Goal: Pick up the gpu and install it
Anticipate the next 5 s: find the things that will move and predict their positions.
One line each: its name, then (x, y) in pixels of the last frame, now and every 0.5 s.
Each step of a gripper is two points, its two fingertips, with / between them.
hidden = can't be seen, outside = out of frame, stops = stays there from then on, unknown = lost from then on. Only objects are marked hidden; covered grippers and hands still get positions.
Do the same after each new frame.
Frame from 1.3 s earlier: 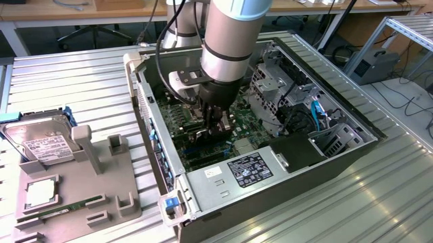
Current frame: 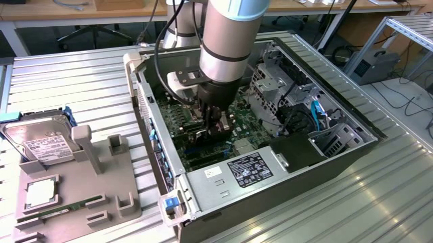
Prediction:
gripper: (206, 127)/(208, 133) (205, 128)/(208, 134) (205, 128)/(208, 134) (205, 128)/(208, 134) (204, 123)/(210, 138) (203, 120)/(211, 139) (204, 112)/(213, 131) (204, 111)/(213, 131) (203, 115)/(212, 135) (202, 119)/(211, 138) (202, 120)/(211, 139)

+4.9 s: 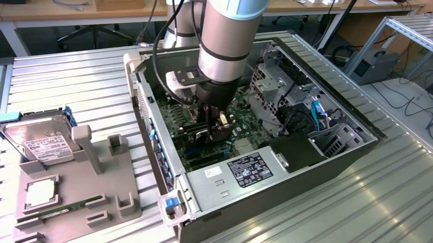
gripper: (202, 120)/(211, 139) (202, 120)/(211, 139) (202, 120)/(211, 139) (205, 127)/(208, 134) stops

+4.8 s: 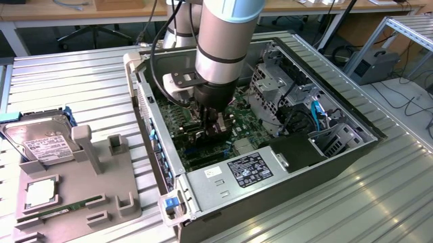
gripper: (203, 129)/(206, 135) (203, 129)/(206, 135) (201, 124)/(208, 139) (203, 113)/(210, 129) (204, 104)/(212, 120) (204, 102)/(212, 118) (206, 106)/(210, 115) (208, 110)/(208, 110) (209, 110)/(209, 111) (209, 114)/(209, 114) (209, 117)/(209, 117)

